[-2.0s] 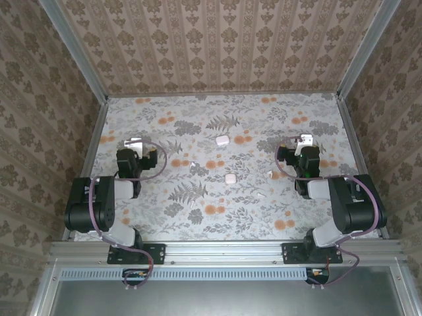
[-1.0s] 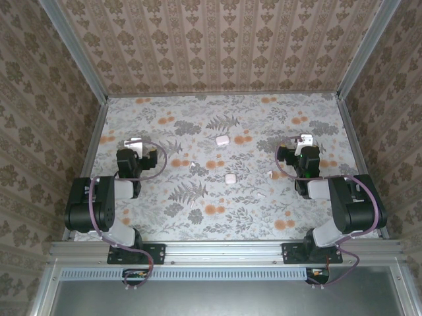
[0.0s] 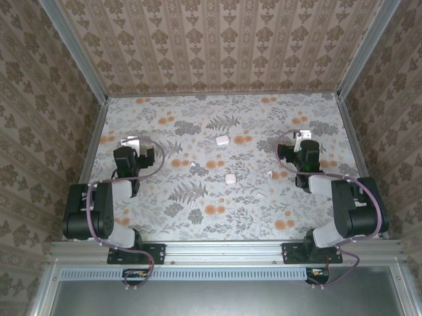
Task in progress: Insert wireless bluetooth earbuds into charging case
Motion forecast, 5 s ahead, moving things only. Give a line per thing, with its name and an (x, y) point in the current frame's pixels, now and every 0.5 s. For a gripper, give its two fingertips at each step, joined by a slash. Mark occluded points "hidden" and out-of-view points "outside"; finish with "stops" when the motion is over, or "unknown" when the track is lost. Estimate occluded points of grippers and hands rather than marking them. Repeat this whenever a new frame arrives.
white charging case: (222, 140) (222, 140) (222, 140) (222, 140) (222, 140) (224, 140) (225, 141) (225, 137) (226, 128) stops
robot's left gripper: (125, 149)/(148, 147) (123, 136)/(146, 131) (153, 151)/(175, 149) (165, 157)/(185, 152) (170, 157)/(189, 153) (175, 155)/(194, 151) (177, 155)/(195, 151) (193, 140)/(209, 144) (213, 134)/(225, 142) (221, 129)/(230, 135) (225, 126)/(232, 131)
robot's right gripper: (282, 142)/(305, 142) (257, 132)/(278, 132) (215, 147)/(235, 141) (214, 144)/(233, 138) (215, 146)/(234, 141) (216, 141)/(233, 139) (219, 140)/(230, 139) (216, 131)/(227, 134) (223, 130)/(232, 136) (224, 123)/(232, 131) (223, 124)/(231, 131)

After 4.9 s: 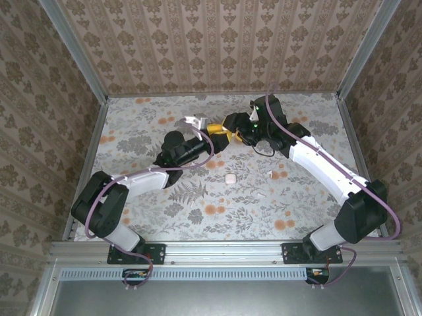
white charging case: (229, 128) (228, 128) (222, 122) (220, 107) (220, 102) (222, 102) (224, 103) (227, 113) (226, 124) (225, 135) (224, 144)
robot's left gripper: (224, 126)/(232, 131) (228, 127)/(231, 129) (222, 122)/(224, 123) (220, 107)/(221, 108) (220, 103)/(221, 103) (224, 103)/(224, 104) (225, 103)/(225, 104) (212, 109)/(215, 114) (203, 134)/(208, 148) (215, 137)/(216, 148) (222, 140)/(222, 148)
robot's right gripper: (223, 123)/(232, 131) (222, 125)/(231, 132) (232, 114)/(242, 123) (234, 101)/(237, 107) (231, 98)/(231, 102) (226, 104)/(229, 108) (229, 104)/(230, 105) (235, 114)/(236, 113) (232, 135)/(234, 132) (230, 144)/(231, 141) (229, 144)/(230, 141)

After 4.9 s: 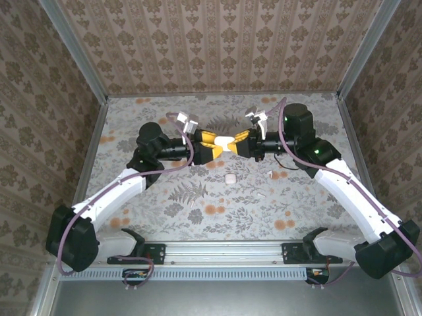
white charging case: (224, 144) (225, 144) (223, 144) (218, 146) (213, 158) (210, 164) (208, 159) (207, 158) (206, 156) (200, 154) (187, 157)
robot's left gripper: (222, 140)/(222, 148) (225, 142)/(225, 149) (225, 144)/(225, 146) (216, 149)/(217, 152) (211, 162)/(212, 165) (210, 164)/(211, 167) (207, 159)/(208, 162) (207, 157)/(208, 160) (206, 159)/(207, 161) (201, 155)/(202, 158) (185, 160)/(187, 162)
robot's right gripper: (229, 144)/(230, 141) (230, 145)/(231, 142) (229, 146)/(232, 141) (231, 149)/(235, 140) (215, 162)/(220, 149) (211, 153)/(218, 140) (209, 157)/(213, 143) (207, 157)/(209, 146) (209, 144)/(215, 135) (210, 139)/(217, 133) (206, 135)/(217, 136)

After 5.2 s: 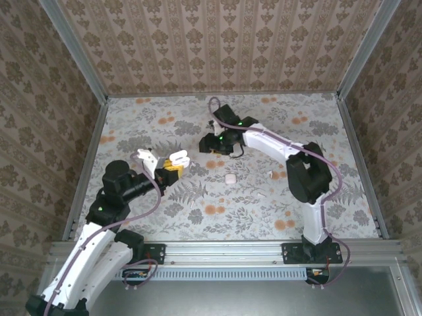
white charging case: (180, 160) (178, 161) (176, 162) (175, 163) (175, 163) (176, 164) (178, 165) (185, 161) (192, 158) (200, 155) (201, 152)
robot's left gripper: (179, 163)/(181, 166) (173, 165)/(176, 167) (174, 167)/(177, 169) (175, 167)/(177, 169) (176, 167)/(178, 169) (176, 168)/(178, 170) (178, 169)/(180, 171) (184, 164)/(186, 166) (193, 159)/(195, 161) (200, 157)/(202, 159) (202, 154)/(204, 156)
robot's right gripper: (200, 150)/(211, 151) (186, 165)/(197, 166) (186, 169)/(196, 170) (185, 164)/(195, 164) (187, 163)/(195, 162) (189, 163)/(195, 162) (197, 163)/(203, 162) (214, 156)/(220, 155) (220, 140)/(226, 139) (212, 137)/(218, 136) (201, 142)/(207, 140)

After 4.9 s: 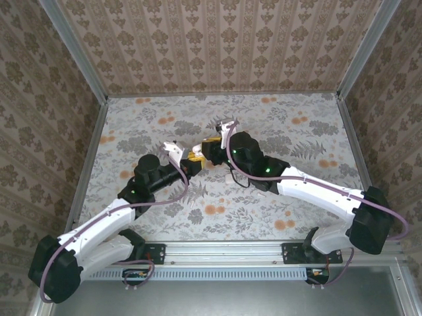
white charging case: (201, 152) (200, 150) (199, 147) (199, 149) (199, 149) (200, 150) (201, 152) (207, 152) (216, 150) (226, 147) (223, 149)
white earbud: hidden hidden hidden hidden hidden hidden hidden (206, 154) (212, 152) (222, 148) (219, 151)
robot's left gripper: (202, 155)/(204, 157) (201, 152)/(203, 154) (200, 151)/(202, 152) (200, 152)/(202, 154) (200, 153)/(202, 155) (201, 153)/(203, 155) (202, 153)/(204, 155) (206, 154)/(208, 157) (217, 151)/(219, 153) (226, 149)/(227, 152) (223, 152)/(224, 155)
robot's right gripper: (202, 141)/(207, 139) (198, 143)/(203, 141) (195, 145)/(200, 143) (194, 148)/(199, 145) (193, 150)/(202, 146) (195, 149)/(206, 145) (195, 147)/(206, 144) (206, 138)/(214, 137) (250, 138)/(260, 141) (264, 163)/(275, 165) (268, 165)/(279, 165)

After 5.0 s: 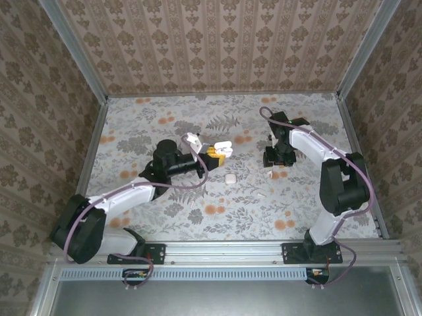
white charging case: (223, 149) (213, 158) (213, 161) stops
white earbud: (219, 151) (210, 160) (209, 163) (209, 163) (210, 164) stops
robot's left gripper: (223, 152)/(225, 155) (213, 161)/(215, 164) (213, 164)/(214, 166) (213, 163)/(215, 166) (214, 165)/(216, 168) (215, 165)/(216, 167) stops
robot's right gripper: (268, 165)/(279, 164) (264, 171)/(275, 170) (261, 174)/(272, 173) stops

